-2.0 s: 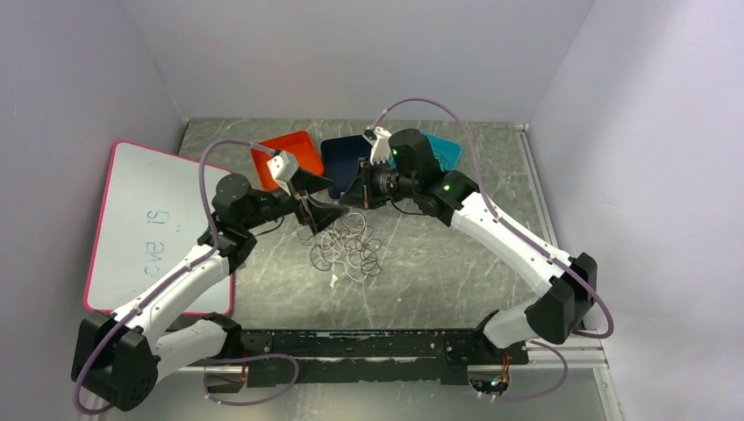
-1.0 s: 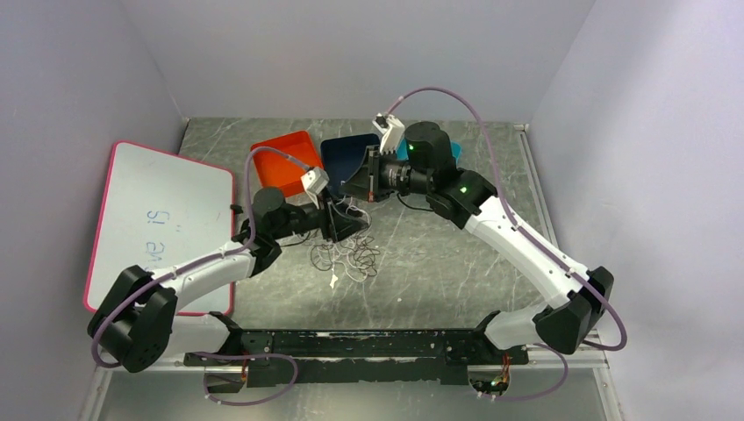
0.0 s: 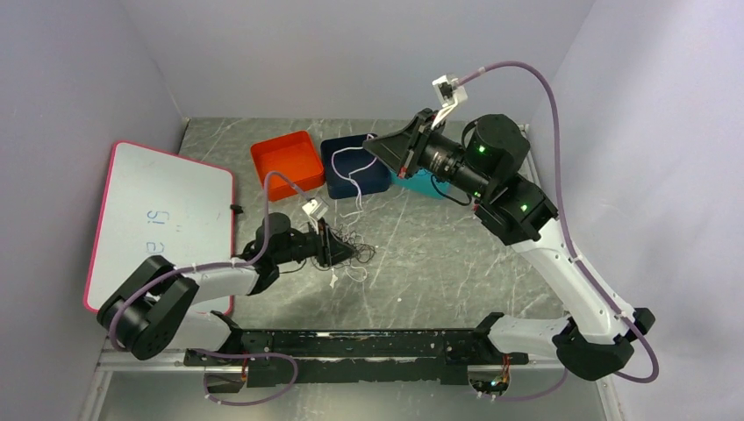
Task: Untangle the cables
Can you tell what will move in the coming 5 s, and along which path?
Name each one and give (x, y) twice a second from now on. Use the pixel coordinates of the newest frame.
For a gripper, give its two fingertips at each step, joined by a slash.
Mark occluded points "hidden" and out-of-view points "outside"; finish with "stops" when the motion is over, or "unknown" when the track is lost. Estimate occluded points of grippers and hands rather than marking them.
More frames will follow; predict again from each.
white cable: (351, 200) (372, 182) (391, 179) (417, 169) (445, 160) (486, 145) (518, 157) (531, 160) (546, 171) (552, 170) (459, 163)
robot's left gripper: (355, 249)/(358, 251) (352, 255)/(357, 261) (349, 261)/(354, 266) (347, 262)/(355, 267) (344, 263)/(353, 269) (344, 267)/(349, 270) (344, 271)/(346, 272) (344, 270)/(344, 270) (341, 265)/(342, 265) (335, 260)/(339, 261) (316, 233)/(340, 242)
robot's right gripper: (365, 142)/(365, 142) (397, 113)/(397, 113) (432, 102)/(432, 102) (474, 92)/(474, 92) (521, 76)/(521, 76) (593, 60)/(593, 60) (664, 60)/(664, 60) (696, 60)/(696, 60) outside outside (516, 64)/(516, 64)

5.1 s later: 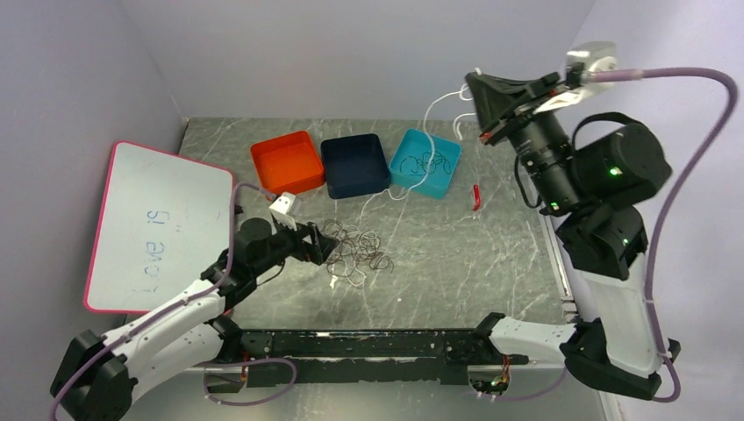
white cable: (422, 160) (392, 164) (388, 175) (390, 187) (388, 200) (367, 222) (361, 230) (359, 234) (354, 242) stops
robot's left gripper: (313, 228)/(337, 239) (315, 201)/(340, 221) (343, 205)/(362, 228) (360, 216)/(362, 218) (356, 199)/(356, 199) (353, 193)/(353, 193) (355, 196)/(355, 196) stops
robot's right gripper: (472, 72)/(472, 72) (415, 89)/(415, 89) (412, 95)/(412, 95) (422, 101)/(422, 101) (402, 145)/(402, 145) (373, 192)/(373, 192) (365, 202)/(365, 201) (364, 199)/(368, 195) (362, 197)/(369, 192) (363, 199)/(372, 190) (358, 197)/(363, 193)

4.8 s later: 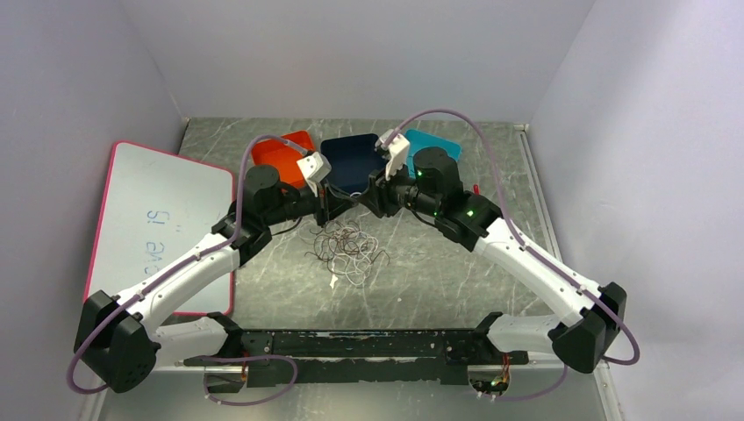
white cable: (353, 248) (353, 242) (355, 233) (353, 224) (360, 201) (384, 178) (450, 155) (503, 143) (546, 142) (571, 136) (514, 162)
robot's left gripper: (357, 200)/(357, 200) (351, 195)/(359, 209) (352, 186)/(368, 211) (368, 202)/(376, 216) (360, 249)/(362, 251) (355, 261)/(356, 262) (350, 266)/(351, 267) (349, 265)/(351, 266) (341, 271)/(346, 275) (340, 274)/(340, 274) (332, 246)/(345, 254)
robot's right gripper: (358, 198)/(366, 191) (363, 191)/(363, 191) (355, 176)/(355, 176) (350, 164)/(350, 164) (371, 129)/(371, 129) (417, 94)/(418, 94) (514, 65)/(514, 65) (582, 61)/(582, 61) (703, 51)/(703, 51) (705, 55)/(706, 55) (562, 81)/(563, 81)

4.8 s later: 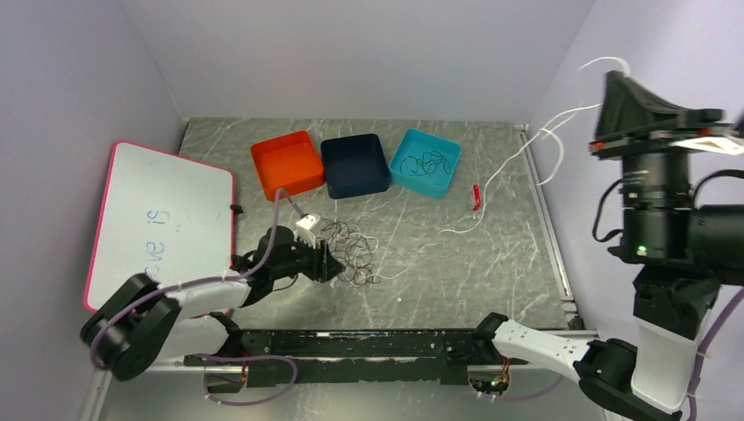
white cable: (535, 147) (470, 195) (428, 266) (419, 275) (410, 283) (401, 290) (402, 292) (399, 289) (382, 263) (389, 223) (392, 203)
robot's left gripper: (335, 260)/(345, 267) (326, 235)/(340, 243) (332, 234)/(347, 241) (333, 229)/(351, 239) (333, 230)/(351, 240) (332, 233)/(349, 242) (333, 233)/(349, 243) (332, 236)/(348, 245) (331, 220)/(351, 233) (348, 193)/(367, 212) (366, 195)/(379, 215)
robot's right gripper: (613, 69)/(613, 69) (511, 126)/(511, 126) (456, 208)/(457, 208) (426, 252)/(427, 252) (409, 279)/(417, 278) (407, 283)/(423, 282) (415, 295)/(428, 295) (419, 294)/(419, 294) (408, 248)/(408, 248) (413, 195)/(413, 195) (418, 173)/(418, 173)

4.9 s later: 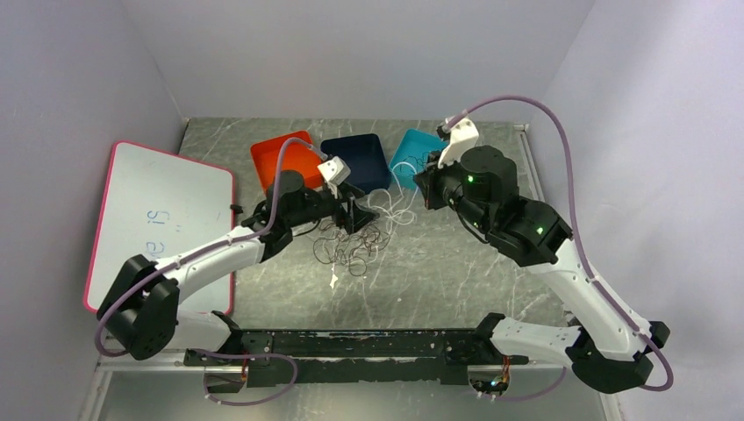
white cable: (392, 205) (397, 191) (400, 183) (416, 175) (387, 163) (360, 148) (358, 142) (350, 159) (348, 167) stops
robot's left gripper: (364, 193)/(378, 213) (368, 212)/(379, 230) (376, 231)/(386, 244) (372, 236)/(373, 236) (343, 261)/(344, 261) (326, 270)/(334, 273) (310, 257)/(329, 260) (303, 250)/(323, 253) (314, 253)/(332, 257) (307, 243)/(326, 244) (316, 227)/(335, 229)
robot's right gripper: (416, 176)/(416, 176) (425, 158)/(425, 158) (428, 152)/(428, 152) (443, 145)/(443, 145) (421, 119)/(421, 119) (385, 103)/(385, 103) (368, 106)/(368, 106) (364, 130)/(364, 130) (360, 166)/(362, 165) (366, 161)/(377, 158) (383, 189)/(396, 187)

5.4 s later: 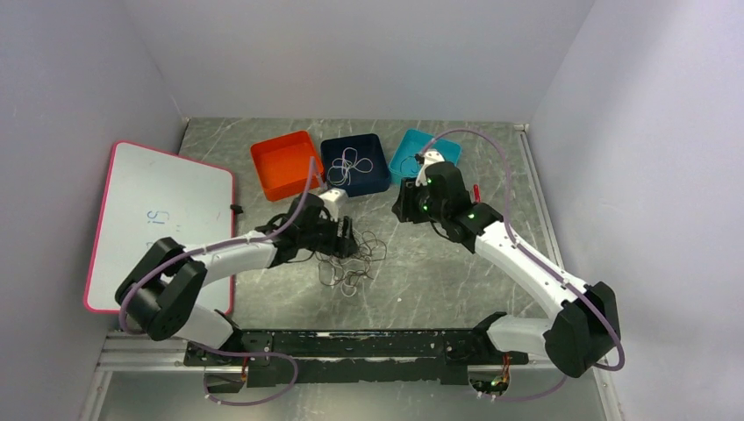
robot's left gripper: (340, 242)/(358, 248) (344, 236)/(361, 244) (311, 219)/(332, 223) (314, 225)/(335, 228) (338, 208)/(352, 211) (330, 238)/(344, 241) (349, 259)/(361, 264) (322, 236)/(342, 239) stops
robot's right gripper: (394, 208)/(407, 206) (399, 214)/(412, 213) (378, 252)/(391, 251) (361, 286)/(368, 285) (375, 273)/(379, 273) (370, 254)/(374, 254) (361, 220)/(368, 220) (388, 233)/(400, 233) (379, 301)/(390, 299) (373, 300)/(381, 299) (375, 296)/(381, 295)

